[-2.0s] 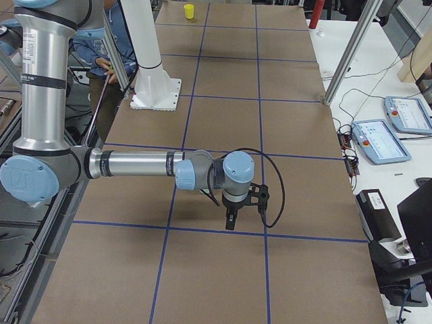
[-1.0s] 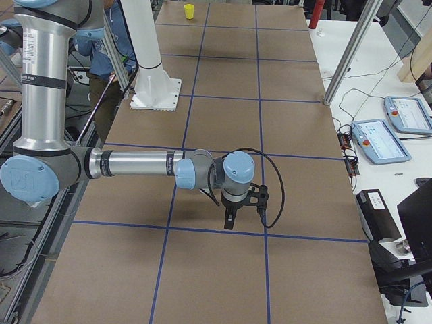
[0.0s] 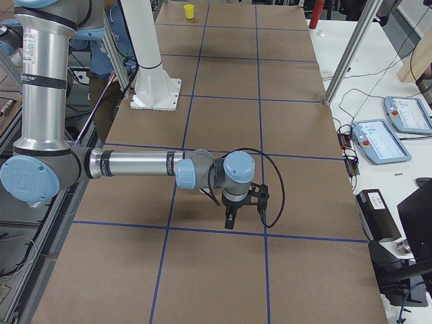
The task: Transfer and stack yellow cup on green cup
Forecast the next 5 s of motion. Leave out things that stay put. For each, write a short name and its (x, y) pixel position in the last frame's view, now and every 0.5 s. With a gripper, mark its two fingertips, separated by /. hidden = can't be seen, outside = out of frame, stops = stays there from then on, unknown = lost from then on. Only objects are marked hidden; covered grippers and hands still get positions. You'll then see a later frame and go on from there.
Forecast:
robot's left gripper: (221, 15)/(225, 19) (220, 31)/(229, 36) (206, 28)/(215, 33) (191, 25)/(201, 28) (179, 30)/(189, 31) (174, 32)/(184, 32) (171, 30)/(181, 30) stops
robot's right gripper: (232, 201)/(229, 224) (232, 199)/(229, 222) (231, 193)/(228, 216) (229, 189)/(227, 212) stops

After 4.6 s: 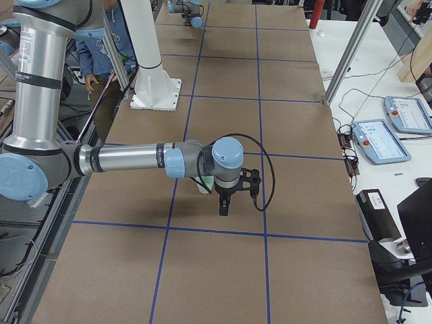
yellow cup: hidden hidden hidden hidden hidden (257, 14) (256, 33) (255, 53) (248, 67) (231, 73) (226, 76)
robot's left gripper: (170, 31)/(180, 31) (171, 28)/(178, 29) (172, 19)/(180, 21) (186, 17)/(193, 20) (207, 25)/(214, 28) (236, 32)/(242, 36) (257, 51)/(260, 57) (254, 73)/(252, 78) (240, 81)/(233, 83) (225, 88)/(217, 89) (222, 89)/(213, 91)
robot's right gripper: (226, 188)/(224, 211) (226, 188)/(224, 210) (227, 187)/(225, 209) (227, 185)/(226, 207) (227, 184)/(226, 206) (232, 179)/(232, 201) (244, 162)/(247, 183) (249, 140)/(256, 159) (250, 116)/(261, 131) (249, 100)/(258, 115) (244, 82)/(249, 97)

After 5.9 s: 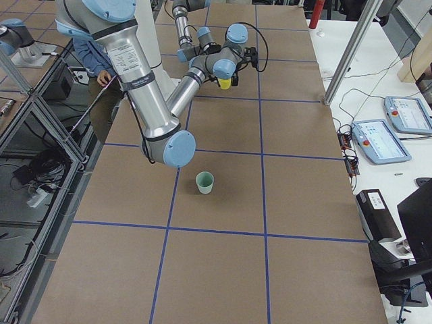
yellow cup: (225, 81) (225, 81) (225, 81) (225, 82) (225, 81) (225, 82) (224, 83) (223, 84) (223, 85) (223, 92) (221, 115)
robot's right gripper: (231, 69)/(233, 85) (229, 71)/(231, 86) (229, 72)/(231, 87) (226, 76)/(228, 90) (223, 77)/(225, 91) (222, 79)/(224, 92) (223, 82)/(224, 90) (223, 86)/(223, 87) (223, 86)/(223, 87) (225, 92)/(225, 93) (229, 114)/(229, 115)

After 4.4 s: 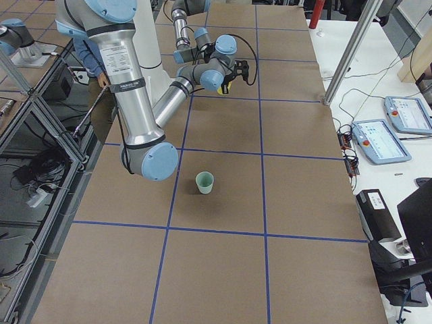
yellow cup: (223, 86) (221, 109) (219, 132) (218, 155) (215, 163) (211, 168) (209, 172) (208, 176) stops
robot's left gripper: (225, 87)/(210, 92) (226, 86)/(211, 91) (231, 83)/(217, 88) (239, 81)/(229, 87) stops
robot's right gripper: (224, 90)/(224, 91) (228, 105)/(228, 106) (224, 140)/(224, 141) (214, 162)/(214, 163) (212, 171)/(212, 171) (207, 172)/(206, 173) (204, 176)/(203, 177) (203, 179)/(202, 180) stops

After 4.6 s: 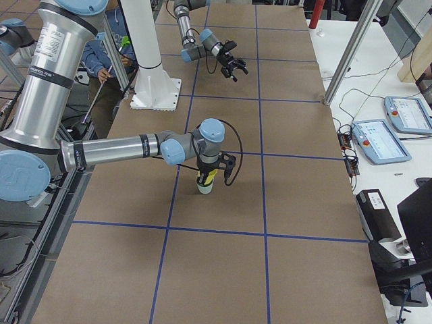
robot's left gripper: (240, 81)/(231, 87) (239, 81)/(230, 87) (244, 80)/(237, 88) (256, 66)/(253, 74) (251, 41)/(249, 49) (237, 17)/(235, 21) (229, 8)/(227, 12) stops
robot's right gripper: (204, 180)/(204, 181) (205, 176)/(202, 184) (213, 165)/(207, 182) (227, 160)/(222, 177) (239, 158)/(235, 175) (248, 167)/(245, 186) (251, 184)/(250, 206) (250, 200)/(251, 224) stops

